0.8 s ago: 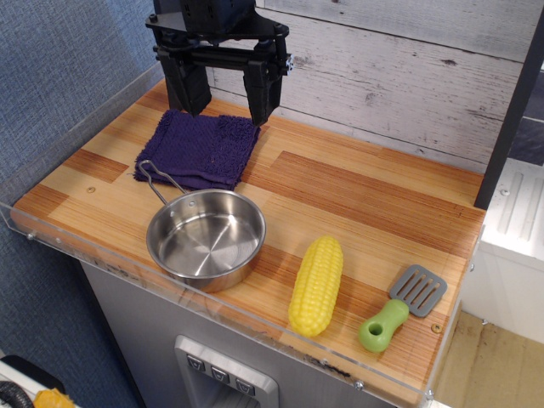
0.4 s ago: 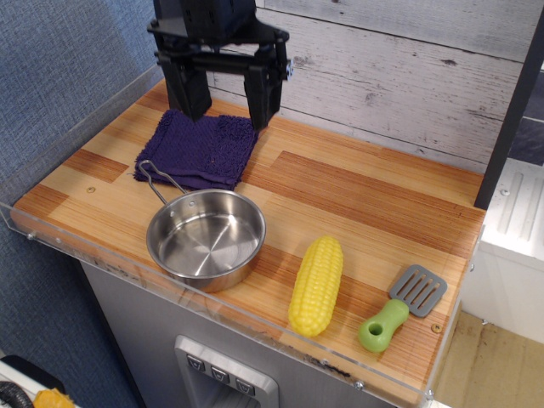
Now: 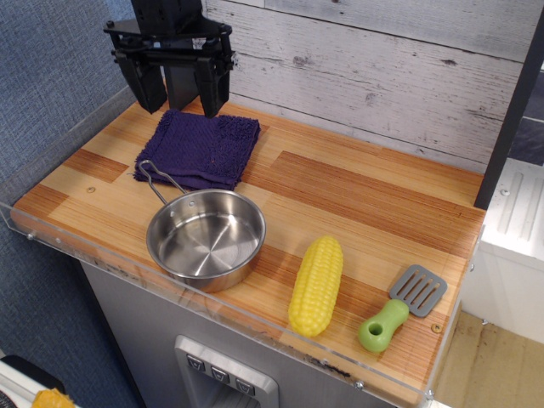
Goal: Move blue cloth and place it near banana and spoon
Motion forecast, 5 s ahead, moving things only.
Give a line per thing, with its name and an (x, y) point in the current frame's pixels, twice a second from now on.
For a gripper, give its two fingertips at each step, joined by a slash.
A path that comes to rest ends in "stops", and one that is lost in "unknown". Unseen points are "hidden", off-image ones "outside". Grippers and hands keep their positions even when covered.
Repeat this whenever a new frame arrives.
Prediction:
dark blue cloth: (199, 150) (199, 150) (199, 150) (204, 151) (230, 155) (257, 159) (300, 173) (344, 188) (359, 208) (360, 223) (359, 225)
black robot gripper: (152, 113)/(211, 116) (127, 124)/(184, 128) (149, 135)/(205, 141) (174, 165)/(227, 167) (200, 167)/(255, 171) (227, 169)/(283, 174) (269, 182)/(327, 190) (310, 197)/(370, 208) (324, 218)/(387, 229) (318, 200)/(388, 208) (301, 105)/(375, 104)

